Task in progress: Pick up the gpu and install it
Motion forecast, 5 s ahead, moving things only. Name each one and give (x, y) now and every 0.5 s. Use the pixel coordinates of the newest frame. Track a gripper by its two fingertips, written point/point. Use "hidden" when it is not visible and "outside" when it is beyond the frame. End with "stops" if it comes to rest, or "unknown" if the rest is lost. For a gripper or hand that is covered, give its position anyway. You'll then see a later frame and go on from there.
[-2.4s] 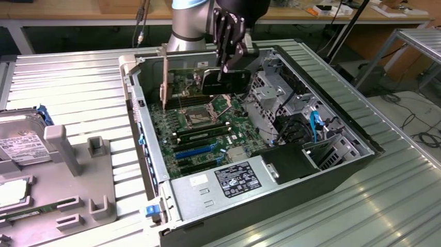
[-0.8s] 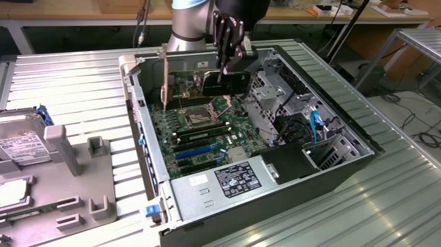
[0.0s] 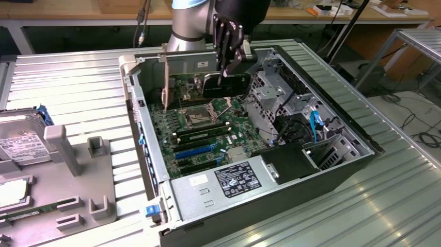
graphics card with black cooler: (205, 85) (205, 87) (205, 89) (205, 92) (206, 93) (206, 94) (206, 96) (206, 97) (206, 98) stops
gripper: (220, 76)/(222, 82) (220, 78)/(222, 84) (220, 79)/(222, 85) (220, 82)/(222, 88) (220, 83)/(222, 89) (220, 84)/(222, 90) (220, 86)/(222, 92) (220, 88)/(222, 94) (219, 89)/(222, 95) stops

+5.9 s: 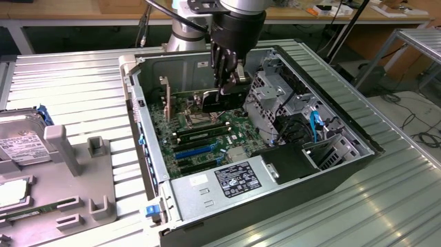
graphics card with black cooler: (204, 102) (204, 102) (203, 102) (202, 104) (200, 106) (199, 109) (198, 113) (198, 116) (197, 120) (196, 125) (195, 129)
gripper: (218, 92)/(220, 98) (218, 92)/(220, 98) (217, 93)/(220, 99) (217, 94)/(219, 100) (214, 95)/(217, 101) (213, 98)/(215, 104) (213, 102)/(216, 108) (212, 107)/(215, 113) (211, 112)/(214, 118) (210, 116)/(212, 123) (209, 120)/(211, 126)

